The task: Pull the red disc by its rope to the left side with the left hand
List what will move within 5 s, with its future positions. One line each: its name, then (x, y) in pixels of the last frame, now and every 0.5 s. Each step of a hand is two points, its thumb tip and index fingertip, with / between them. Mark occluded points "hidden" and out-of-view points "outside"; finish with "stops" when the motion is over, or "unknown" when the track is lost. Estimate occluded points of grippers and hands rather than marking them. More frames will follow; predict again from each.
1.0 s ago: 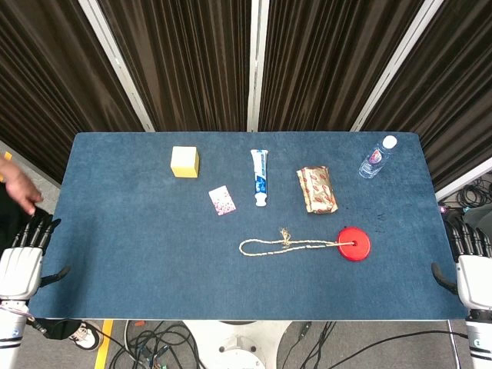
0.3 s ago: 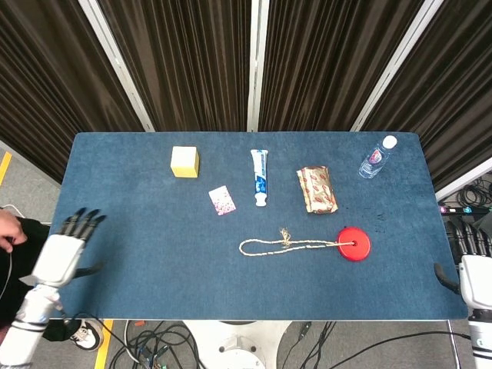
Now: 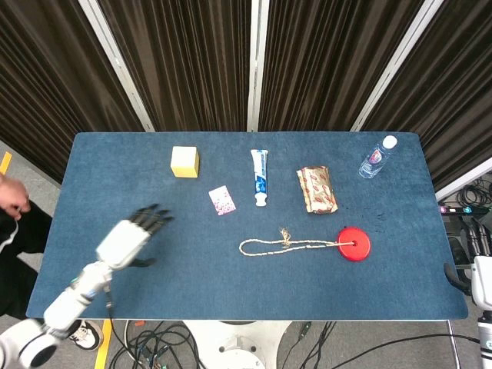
red disc: (354, 244) (354, 244) (354, 244) (354, 244) (348, 244) (325, 245) (308, 245) (247, 243) (159, 230) (141, 227) (141, 227)
knotted beige rope: (289, 245) (289, 245) (289, 245) (289, 245) (284, 246) (262, 250) (248, 246) (190, 231) (101, 209) (96, 205) (139, 211)
left robot hand: (155, 261)/(173, 218) (213, 271)/(244, 240) (219, 271)/(251, 245) (220, 273)/(254, 249) (219, 270)/(251, 248) (213, 265)/(240, 245) (196, 252)/(212, 241) (138, 226)/(146, 216) (55, 203)/(59, 193) (58, 204)/(62, 195) (125, 220)/(135, 208)
right robot hand: (446, 264)/(462, 221) (464, 264)/(487, 222) (469, 264)/(490, 224) (469, 264)/(490, 224) (471, 265)/(490, 224) (470, 264)/(490, 224) (467, 263)/(490, 224) (462, 261)/(484, 221) (457, 260)/(477, 220) (455, 260)/(474, 220) (454, 261)/(473, 221)
human hand: (18, 218)/(25, 211) (25, 188)/(32, 181) (22, 224)/(28, 220) (17, 216)/(23, 215) (30, 184)/(35, 183) (22, 195)/(30, 198) (17, 219)/(23, 218) (28, 186)/(34, 185) (29, 175)/(37, 174) outside (26, 195)/(30, 198)

